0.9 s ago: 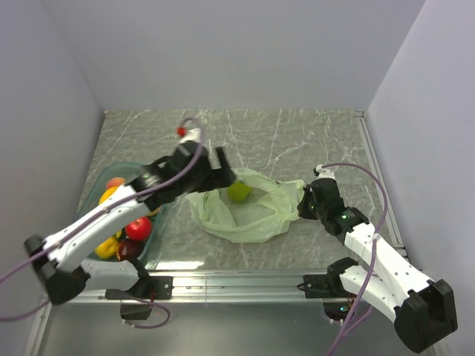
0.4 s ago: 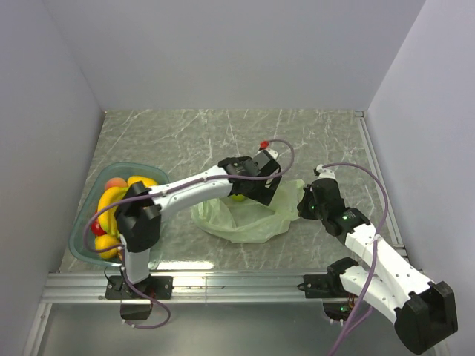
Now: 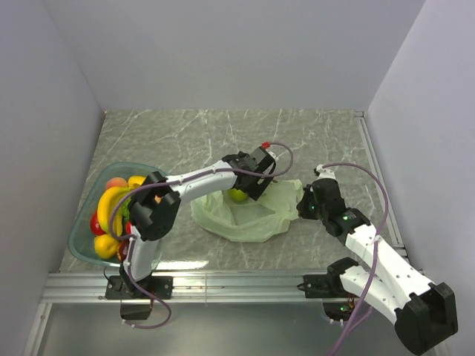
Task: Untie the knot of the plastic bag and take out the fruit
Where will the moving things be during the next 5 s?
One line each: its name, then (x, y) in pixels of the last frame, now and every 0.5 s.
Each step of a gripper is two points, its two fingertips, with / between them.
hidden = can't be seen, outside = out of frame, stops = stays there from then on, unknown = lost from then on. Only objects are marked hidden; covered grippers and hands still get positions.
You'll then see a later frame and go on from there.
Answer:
green pear: (238, 193) (238, 195) (213, 168) (146, 182) (120, 207) hidden (119, 211) (119, 211) hidden (119, 211) (119, 211)
robot's left gripper: (233, 178)/(252, 193) (235, 187)/(249, 198) (230, 164)/(248, 172) (126, 176)/(145, 163) (97, 206)/(118, 184) (153, 180)/(179, 169) (247, 186)/(272, 191) (194, 209)/(212, 207) (200, 218)/(221, 213) (218, 202)/(241, 201) (232, 192)/(259, 199)

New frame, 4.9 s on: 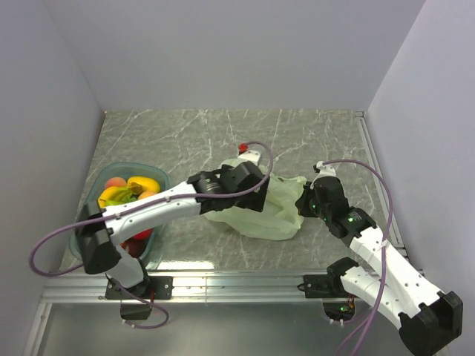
light green plastic bag: (253, 201) (254, 201) (253, 201) (252, 201) (252, 202) (250, 202) (248, 202) (248, 202) (248, 200) (255, 192) (296, 169)
robot's left gripper: (234, 193)/(260, 200) (199, 202)/(225, 201) (242, 193)/(267, 203) (238, 202)/(262, 210) (241, 200)/(260, 206) (178, 156)/(198, 148) (93, 213)/(105, 193) (81, 230)/(92, 202) (81, 226)/(94, 199) (160, 173)/(183, 163) (152, 175)/(176, 167)
robot's right gripper: (296, 203)/(296, 203) (297, 203)/(297, 203) (297, 203)/(297, 203) (297, 203)/(297, 203) (297, 203)/(297, 203) (297, 204)/(297, 204) (297, 205)/(297, 205) (296, 204)/(296, 204) (296, 203)/(296, 203) (302, 187)/(302, 187) (362, 133)/(362, 133)

